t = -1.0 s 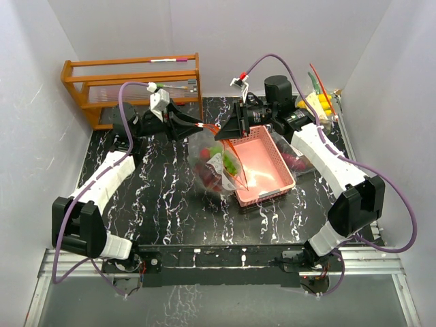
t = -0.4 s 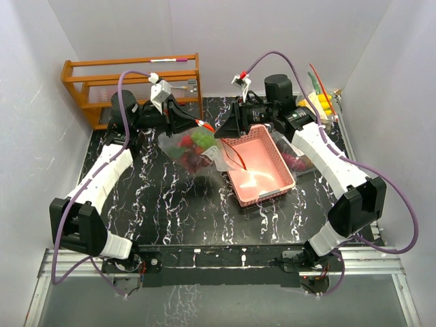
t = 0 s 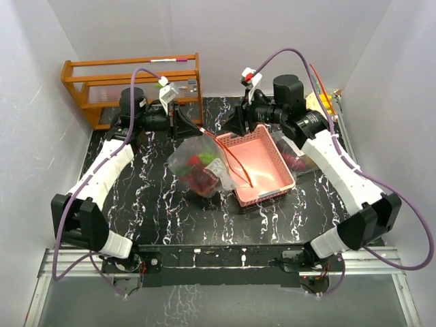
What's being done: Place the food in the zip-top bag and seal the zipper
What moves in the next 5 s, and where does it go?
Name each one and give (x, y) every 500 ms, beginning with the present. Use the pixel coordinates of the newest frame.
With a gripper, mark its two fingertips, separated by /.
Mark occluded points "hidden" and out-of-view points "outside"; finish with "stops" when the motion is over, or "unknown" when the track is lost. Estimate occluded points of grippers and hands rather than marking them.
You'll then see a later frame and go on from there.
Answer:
clear zip-top bag of red and green fruit: (203, 166) (200, 172) (200, 174) (200, 174) (200, 174) (200, 174) (199, 172) (199, 170) (199, 169) (199, 167) (197, 160)
robot's right gripper: (221, 127)/(227, 118) (208, 145)/(214, 134) (202, 144)/(207, 134) (198, 138)/(200, 131) (199, 136)/(200, 134) (201, 135)/(202, 133) (206, 138)/(207, 136) (216, 152)/(218, 150) (231, 181)/(232, 179) (238, 194)/(239, 192) (231, 190)/(248, 178)

